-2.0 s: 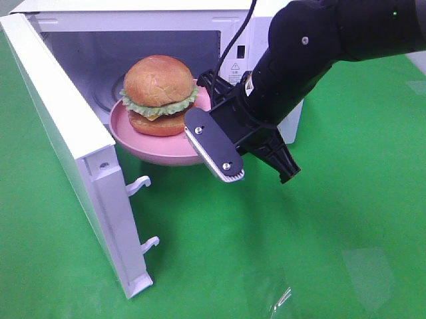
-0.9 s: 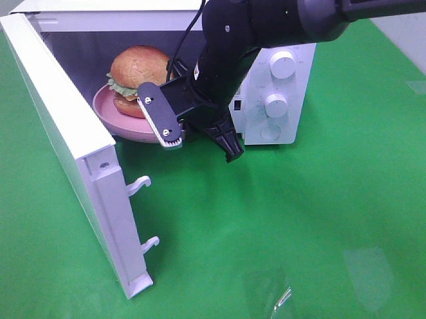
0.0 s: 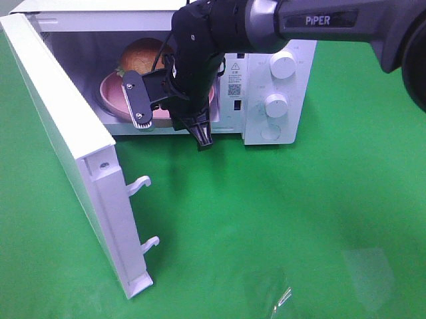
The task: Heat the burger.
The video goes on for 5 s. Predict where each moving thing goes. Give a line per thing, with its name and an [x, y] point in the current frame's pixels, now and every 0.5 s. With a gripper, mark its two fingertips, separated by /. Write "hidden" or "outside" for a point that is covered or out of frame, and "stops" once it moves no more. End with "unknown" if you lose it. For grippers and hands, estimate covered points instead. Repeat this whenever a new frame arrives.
pink plate: [156, 95] [157, 85] [150, 83] [150, 87] stops
burger with lettuce: [148, 69] [148, 61] [143, 60] [144, 64] stops
right gripper: [178, 95]/[181, 106] [173, 87]/[176, 98] [167, 86]/[169, 97] [165, 90]/[167, 101] [162, 87]/[165, 105] [163, 73]/[165, 110] [165, 62]/[168, 115] [171, 58]/[173, 122] [186, 58]/[185, 129] [208, 57]/[201, 129] [253, 67]/[236, 147]

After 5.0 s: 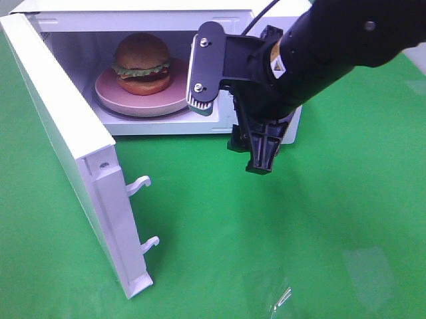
right gripper: [250, 66]/[233, 146] [308, 76]/[277, 157] [381, 118]/[350, 195] [420, 163]/[399, 245] outside outside outside outside outside outside outside

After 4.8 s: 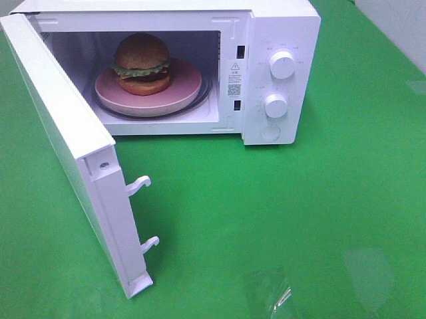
white microwave door: [76, 146] [76, 146] [76, 146] [76, 146] [76, 146] [76, 146] [76, 146] [76, 146] [78, 145] [105, 130] [131, 104]
left gripper: outside outside outside outside outside outside outside outside outside [79, 130]/[89, 161] [130, 103]/[144, 131]

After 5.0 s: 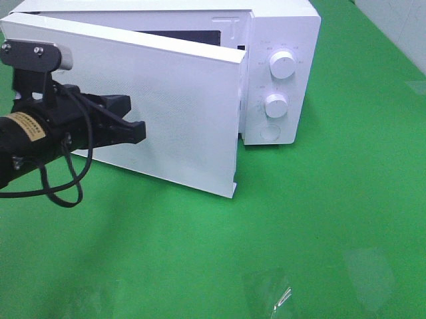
white microwave door: [131, 104] [134, 94] [136, 86] [136, 85] stops
left gripper: [130, 103]/[144, 131] [168, 82]/[187, 107] [202, 61]/[225, 82] [209, 61]/[232, 81] [211, 65]/[235, 85] [207, 66]/[231, 86] [205, 59]/[230, 78] [203, 57]/[230, 74] [183, 111]/[219, 130] [101, 178]/[166, 201] [3, 159]/[73, 163]

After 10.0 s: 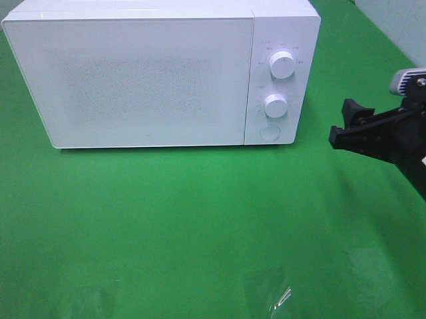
right gripper: [347, 102]/[406, 104] [284, 99]/[350, 100] [263, 100]/[324, 102] [254, 101]/[312, 103] [250, 103]/[306, 104] [255, 105]/[298, 106] [264, 106]/[287, 106] [267, 102]/[285, 111] [274, 96]/[278, 116] [278, 94]/[274, 117] [277, 94]/[274, 117]

